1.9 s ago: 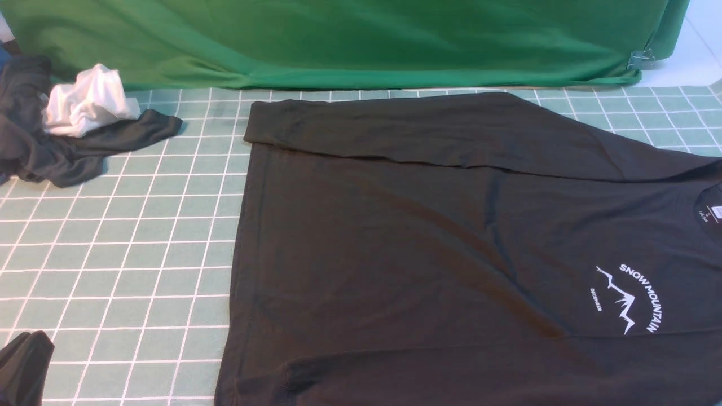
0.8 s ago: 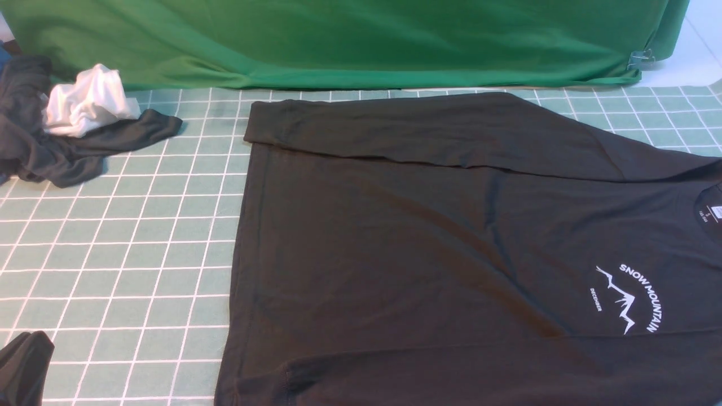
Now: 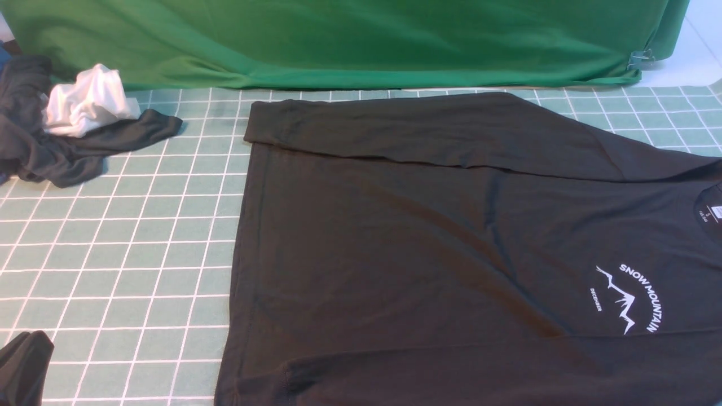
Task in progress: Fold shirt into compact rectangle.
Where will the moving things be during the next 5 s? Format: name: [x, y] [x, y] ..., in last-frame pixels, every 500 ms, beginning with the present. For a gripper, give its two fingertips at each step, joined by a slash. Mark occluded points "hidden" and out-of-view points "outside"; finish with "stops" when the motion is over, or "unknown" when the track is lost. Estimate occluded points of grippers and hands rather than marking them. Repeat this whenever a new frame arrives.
robot's left gripper: [34, 343]/[36, 343] [34, 312]/[34, 311] [10, 298]/[10, 297] [131, 259]/[134, 258] [200, 363]/[207, 361] [240, 381]/[269, 381] [227, 389]/[263, 388] [236, 381]/[271, 381] [244, 390]/[262, 390] [255, 376]/[256, 376] [270, 229]/[272, 229]

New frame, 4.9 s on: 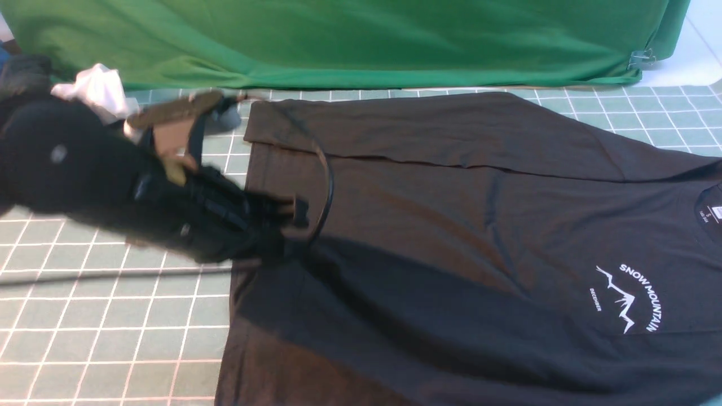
black long-sleeve shirt: [474, 257] [468, 255] [463, 253] stops
robot's left gripper: [272, 258]/[273, 258] [258, 208]/[260, 208] [238, 156]/[255, 150] [237, 137]/[263, 125] [253, 129]/[274, 120] [261, 110]/[263, 109] [262, 112]/[264, 111] [264, 135]/[268, 134] [259, 108]/[261, 108] [257, 105]/[258, 105] [255, 95]/[258, 94]

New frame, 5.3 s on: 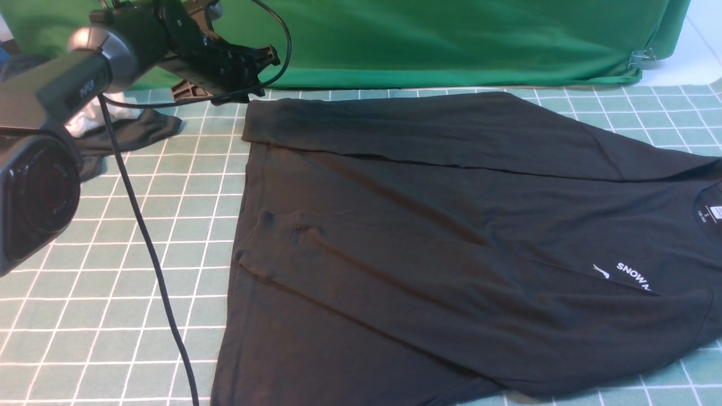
robot's left gripper: [250, 94]/[260, 90] [245, 128]/[247, 128] [240, 134]/[266, 124] [266, 122]/[270, 120] [251, 110]/[252, 109] [262, 93]/[264, 92] [233, 159]/[236, 158] [234, 296]/[243, 294] [180, 310]/[224, 304] outside/[241, 396] outside/[236, 405]

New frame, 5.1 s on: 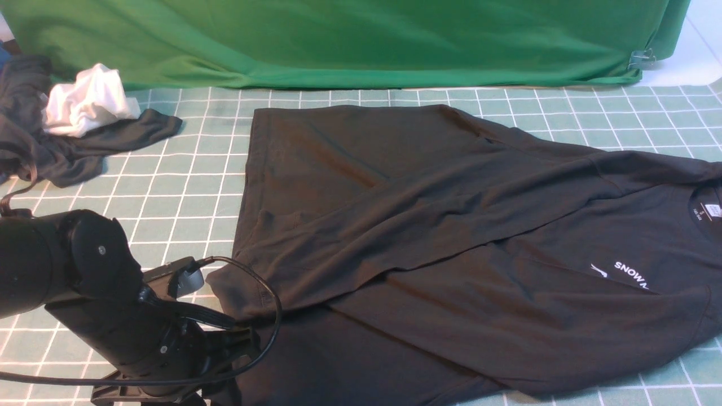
black long-sleeve shirt: [457, 258] [457, 258] [457, 258] [457, 258] [457, 258] [457, 258] [457, 270] [457, 277] [451, 259] [451, 244] [451, 241]
robot's left gripper: outside/[236, 405] outside/[248, 404] outside [214, 390]/[215, 390] [215, 384]/[216, 384] [215, 380]/[216, 380] outside outside [210, 299]/[211, 299] [208, 216]/[209, 216] [232, 258]/[233, 257]
robot's right gripper: outside outside outside [668, 362]/[697, 340] [620, 400]/[635, 355] [605, 382]/[607, 372] outside outside [650, 342]/[652, 341] [623, 250]/[625, 249] [605, 237]/[607, 235]

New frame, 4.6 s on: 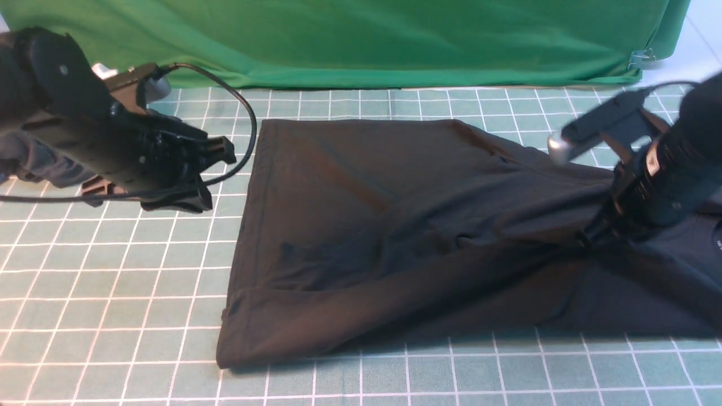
black long-sleeve shirt: [451, 241] [451, 241] [451, 241] [451, 241] [457, 227] [461, 212] [459, 198] [458, 192] stops
robot's left gripper: [205, 204]/[206, 204] [237, 271]/[239, 271] [227, 305]/[260, 301] [244, 304]/[251, 304] [246, 228]/[247, 228] [237, 139]/[238, 138] [249, 125]/[250, 125] [243, 117]/[250, 114] [219, 58]/[252, 45] [229, 197]/[257, 191] [239, 233]/[273, 228]
robot's right gripper: [617, 232]/[619, 231] [605, 237]/[607, 235] [605, 237]/[607, 235] [605, 237]/[607, 235] [604, 222]/[606, 221] [596, 183]/[598, 182] [565, 134]/[567, 133] [536, 116]/[560, 105] [640, 68]/[642, 67] outside outside

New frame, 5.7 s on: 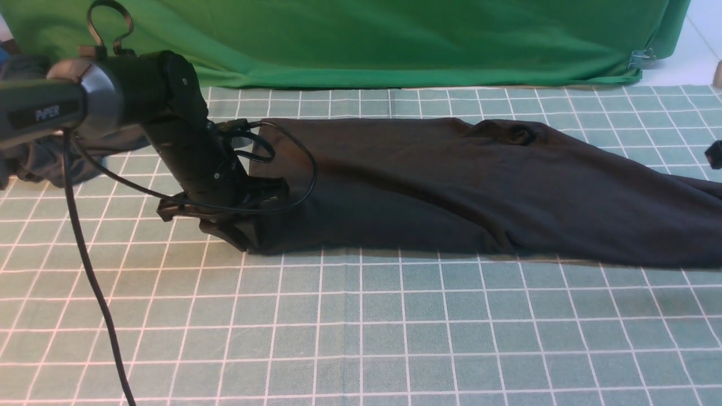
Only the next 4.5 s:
black long-sleeve shirt: [458, 192] [454, 198] [452, 198] [456, 210] [464, 237] [467, 248] stops
robot's left gripper: [250, 245]/[259, 244] [216, 240]/[217, 240] [214, 237]/[215, 237] [209, 252]/[210, 252] [198, 338]/[202, 337] [237, 177]/[265, 171] [256, 184]/[281, 179] [260, 198]/[280, 196] [266, 196]/[279, 194] [263, 155]/[263, 155]
robot's right gripper: outside outside [716, 251]/outside outside outside outside outside stops

